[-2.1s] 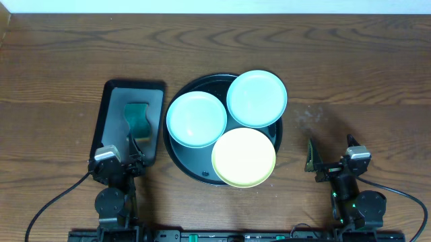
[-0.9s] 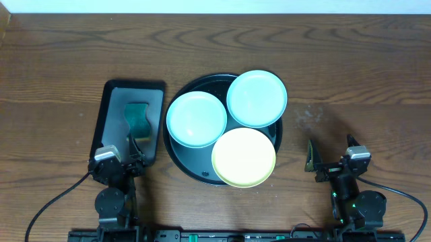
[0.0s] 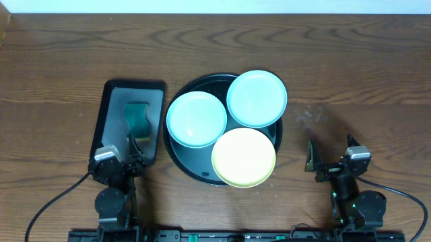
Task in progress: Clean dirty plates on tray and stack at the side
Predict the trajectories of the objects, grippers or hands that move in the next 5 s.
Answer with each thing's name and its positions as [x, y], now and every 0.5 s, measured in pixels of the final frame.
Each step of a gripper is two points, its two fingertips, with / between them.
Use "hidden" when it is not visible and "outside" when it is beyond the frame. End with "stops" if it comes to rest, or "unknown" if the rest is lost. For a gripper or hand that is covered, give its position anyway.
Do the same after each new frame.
robot's left gripper: [103, 144]/[130, 135] [103, 144]/[130, 135] [105, 143]/[132, 135] [94, 132]/[124, 123] [88, 109]/[121, 102] [106, 96]/[137, 90] [109, 96]/[144, 89] [96, 98]/[127, 89] [96, 98]/[127, 90] [99, 102]/[128, 94] [117, 115]/[139, 112]
robot's right gripper: [311, 139]/[346, 136] [311, 139]/[346, 136] [313, 137]/[349, 133] [323, 121]/[364, 116] [315, 80]/[353, 74] [298, 76]/[329, 73] [253, 84]/[272, 84] [222, 111]/[231, 111] [225, 120]/[230, 119] [224, 117]/[224, 117] [224, 117]/[224, 117]

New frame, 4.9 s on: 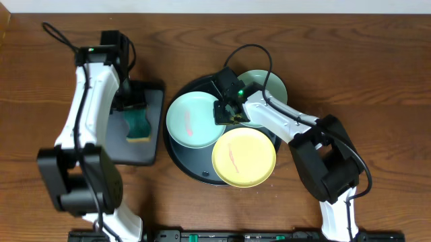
green and yellow sponge: [137, 122] [137, 122] [136, 121] [133, 111] [134, 107] [131, 105] [139, 106] [160, 111] [179, 115] [192, 126] [190, 121]
robot's left gripper: [113, 112]/[137, 108] [126, 126]/[144, 121] [137, 124]/[139, 123] [133, 106]/[135, 105] [125, 100]/[127, 99] [123, 99]/[125, 99] [123, 100]/[125, 99] [149, 103]/[150, 102] [177, 111]/[179, 111] [193, 125]/[195, 125] [187, 114]/[189, 113]

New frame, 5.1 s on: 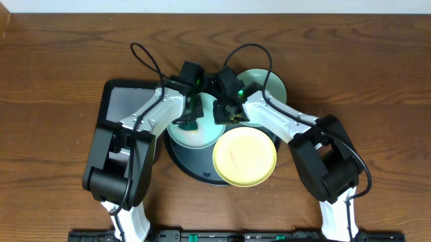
green and yellow sponge: [189, 119] [193, 129] [185, 122] [188, 127] [190, 122] [179, 121] [164, 109] [149, 101] [136, 103] stops
mint green plate: [196, 120] [195, 123] [195, 123] [195, 123] [195, 123] [195, 123] [195, 122] [196, 121] [203, 120] [208, 92] [209, 81]
robot's left gripper: [185, 116]/[186, 116] [194, 127]/[195, 126] [180, 122]/[182, 122] [194, 127]/[196, 127] [180, 118]/[182, 118] [195, 122]/[197, 121] [180, 108]/[181, 108] [142, 97]/[144, 96] [132, 98]/[134, 97] stops
robot's right gripper: [224, 117]/[224, 117] [223, 116]/[223, 116] [223, 116]/[223, 116] [223, 116]/[223, 116] [223, 116]/[223, 116] [223, 116]/[223, 116] [223, 117]/[223, 117] [223, 117]/[223, 117] [228, 105]/[228, 105] [235, 84]/[235, 84] [228, 78]/[228, 78]

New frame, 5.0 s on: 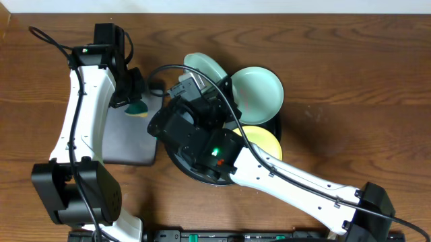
mint green plate: [209, 81] [211, 81] [207, 111] [265, 92] [324, 72] [330, 92] [324, 116] [321, 120] stops
yellow plate: [250, 155] [250, 155] [250, 155] [250, 155] [250, 155] [250, 155] [250, 155] [250, 155] [250, 156] [248, 157] [232, 149]
robot's right gripper: [228, 78]/[228, 78] [227, 78]/[227, 78] [227, 95]/[227, 95] [256, 78]/[256, 78] [366, 71]/[366, 71] [367, 108]/[367, 108] [352, 127]/[354, 128] [338, 114]/[351, 120] [273, 137]/[285, 135] [274, 147]/[274, 147] [227, 123]/[227, 123]

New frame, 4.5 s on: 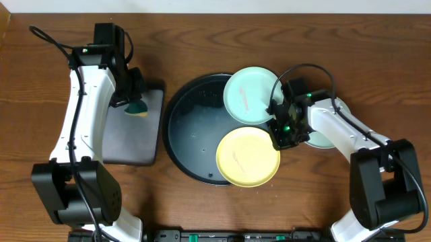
green and yellow sponge: [136, 103] [141, 106] [147, 110] [152, 113] [183, 130] [189, 131] [188, 131] [188, 131] [194, 129] [190, 126] [185, 123]
yellow plate: [248, 157] [232, 149] [215, 142] [199, 135] [199, 135] stops
robot's left gripper: [132, 98]/[134, 97] [132, 98]/[134, 97] [133, 98]/[135, 97] [151, 108]/[153, 108] [186, 130]/[188, 129] [187, 127]/[189, 127] [198, 136]/[199, 136] [182, 131]/[184, 131] [198, 131]/[200, 131] [181, 136]/[183, 135] [192, 123]/[194, 123]
robot's right gripper: [274, 147]/[274, 147] [227, 123]/[227, 123] [223, 128]/[232, 128] [228, 128]/[228, 128] stops

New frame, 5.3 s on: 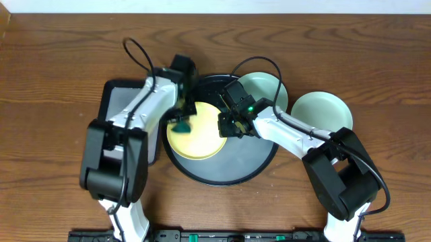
green and yellow sponge: [181, 121] [137, 104] stops
yellow plate: [197, 131] [199, 132] [225, 127] [225, 127] [226, 126] [223, 124] [220, 114] [209, 97] [216, 86] [229, 107] [250, 90]
robot's left gripper: [179, 120]/[181, 120] [134, 99]/[136, 98] stops
robot's right gripper: [227, 128]/[227, 128] [228, 127]/[228, 127] [241, 98]/[241, 98] [254, 98]/[263, 95] [245, 113]/[253, 112] [248, 114]/[248, 114] [246, 100]/[246, 100] [229, 89]/[229, 89] [232, 74]/[232, 74] [232, 105]/[232, 105] [306, 78]/[306, 78]

